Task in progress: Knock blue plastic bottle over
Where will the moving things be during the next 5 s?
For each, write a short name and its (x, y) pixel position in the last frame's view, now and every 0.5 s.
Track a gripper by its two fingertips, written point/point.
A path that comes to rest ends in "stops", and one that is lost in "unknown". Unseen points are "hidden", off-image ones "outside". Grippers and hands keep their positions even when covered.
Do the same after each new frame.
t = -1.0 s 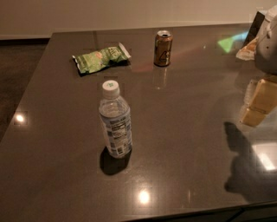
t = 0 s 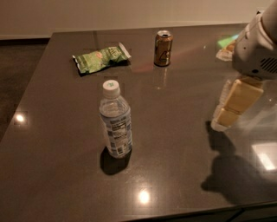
clear plastic bottle with blue label: (116, 121) (116, 121) (116, 121) (116, 121) (116, 121) (116, 121) (116, 120) (124, 108) (137, 95) (148, 89) (152, 92)
robot gripper with tan fingers: (216, 128)/(217, 56) (185, 130)/(190, 59) (161, 135)/(167, 64) (140, 141)/(146, 71) (123, 148)/(130, 77) (112, 144)/(119, 84) (104, 130)/(114, 95) (113, 117)/(122, 84) (126, 104)/(135, 69) (138, 100)/(142, 67) (144, 103)/(145, 72)

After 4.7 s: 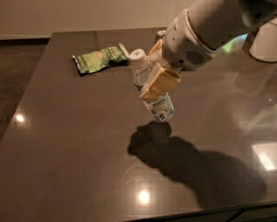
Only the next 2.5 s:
clear plastic bottle with blue label: (151, 87) (153, 95) (155, 102) (150, 104) (146, 104) (139, 119)
robot gripper with tan fingers: (142, 98)/(144, 66) (145, 106)/(145, 74) (148, 114)/(146, 82) (144, 118)/(141, 87) (140, 119)/(137, 88) (143, 140)/(133, 85)

